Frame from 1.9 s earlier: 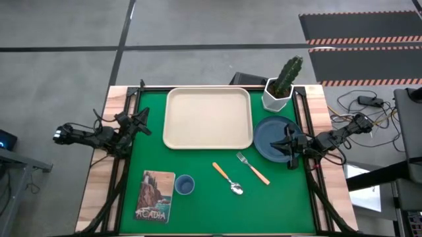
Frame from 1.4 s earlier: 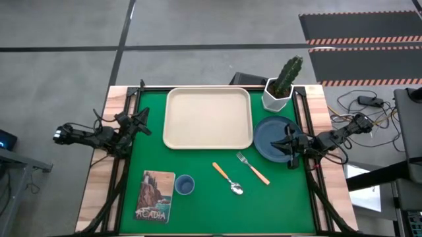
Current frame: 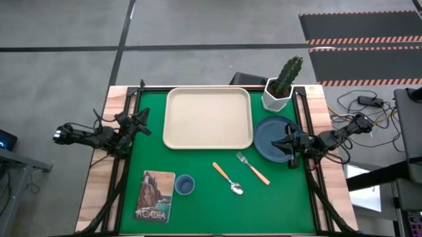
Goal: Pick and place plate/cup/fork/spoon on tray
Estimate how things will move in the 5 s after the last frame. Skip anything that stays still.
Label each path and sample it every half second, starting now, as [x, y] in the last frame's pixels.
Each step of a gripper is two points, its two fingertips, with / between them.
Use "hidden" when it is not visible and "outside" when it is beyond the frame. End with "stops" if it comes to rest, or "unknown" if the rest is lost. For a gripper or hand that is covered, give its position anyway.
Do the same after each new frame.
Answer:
robot's left gripper: [149, 109]/[149, 109] [155, 117]/[155, 117] [159, 120]/[159, 120] [162, 122]/[162, 122] [157, 115]/[157, 115] [162, 119]/[162, 119] [165, 121]/[165, 121] stops
robot's right gripper: [272, 144]/[272, 144] [276, 139]/[276, 139] [271, 132]/[271, 132] [274, 137]/[274, 137] [275, 139]/[275, 139] [268, 152]/[268, 152] [264, 154]/[264, 154] [259, 156]/[262, 150] [256, 159]/[258, 153] [258, 155]/[258, 155] [259, 154]/[259, 154]

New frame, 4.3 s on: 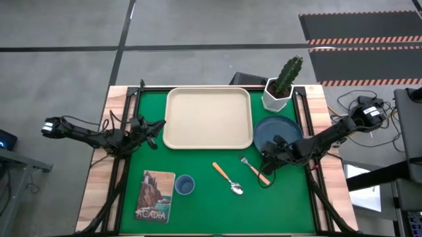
blue plate: [278, 139] [274, 138] [265, 135] [246, 131] [219, 126] [194, 121] [191, 116] stops
robot's right gripper: [257, 157]/[258, 155] [258, 156]/[258, 155] [257, 154]/[257, 154] [240, 154]/[240, 154] [211, 152]/[211, 152] [192, 138]/[192, 138] [189, 136]/[189, 136] [190, 137]/[190, 132] [191, 151]/[191, 144] [185, 169]/[185, 163] [181, 176]/[181, 169]

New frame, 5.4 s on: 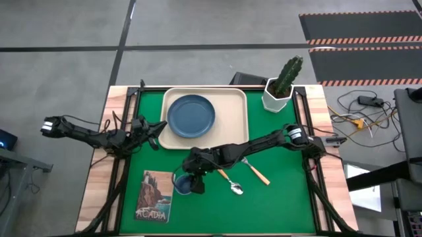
blue cup: [185, 185] [190, 183] [197, 171] [210, 128] [223, 96] [227, 95] [228, 93] hidden [229, 93] stops
robot's right gripper: [183, 178]/[183, 172] [185, 177]/[185, 177] [194, 165]/[194, 165] [210, 123]/[210, 123] [224, 89]/[224, 89] [227, 88]/[227, 87] [225, 87]/[228, 84] [228, 89]/[231, 86] [229, 141]/[230, 138] [249, 167]/[252, 163] [250, 176]/[253, 173]

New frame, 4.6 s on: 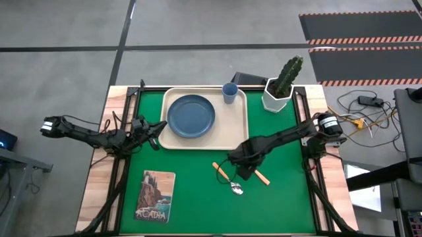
fork with wooden handle: [254, 169] [252, 170] [250, 170] [237, 165] [222, 145] [219, 140] [221, 142] [223, 144] [223, 143] [222, 141] [227, 128]
robot's left gripper: [167, 123]/[167, 123] [167, 123]/[167, 123] [167, 123]/[167, 123] [167, 123]/[167, 123] [166, 121]/[166, 121] [168, 130]/[168, 130] [190, 141]/[190, 141] [202, 144]/[202, 147] [208, 137]/[210, 147] [212, 138]/[214, 148] [204, 130]/[207, 139]
robot's right gripper: [250, 169]/[253, 165] [250, 176]/[252, 173] [248, 176]/[248, 175] [236, 169]/[237, 168] [217, 141]/[218, 140] [210, 135]/[211, 134] [215, 137]/[216, 136] [219, 142]/[220, 140] [218, 139]/[219, 138] [218, 138]/[219, 137] [224, 129]/[225, 128]

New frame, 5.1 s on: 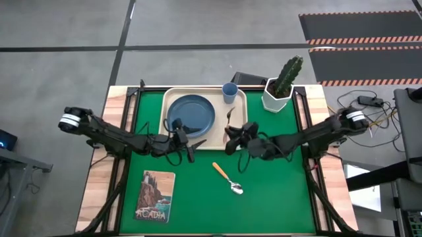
fork with wooden handle: [228, 125] [228, 122] [233, 129] [235, 131] [235, 126] [238, 123] [237, 123] stops
robot's left gripper: [201, 129]/[205, 138] [189, 122]/[195, 130] [185, 120]/[190, 128] stops
robot's right gripper: [226, 127]/[227, 126] [225, 125]/[226, 125] [230, 131]/[231, 131] [235, 133]/[236, 133] [234, 125]/[235, 125] [235, 125]/[236, 125] [234, 123]/[235, 124] [231, 127]/[232, 127] [229, 126]/[234, 126] [223, 124]/[228, 122] [223, 154]/[227, 148]

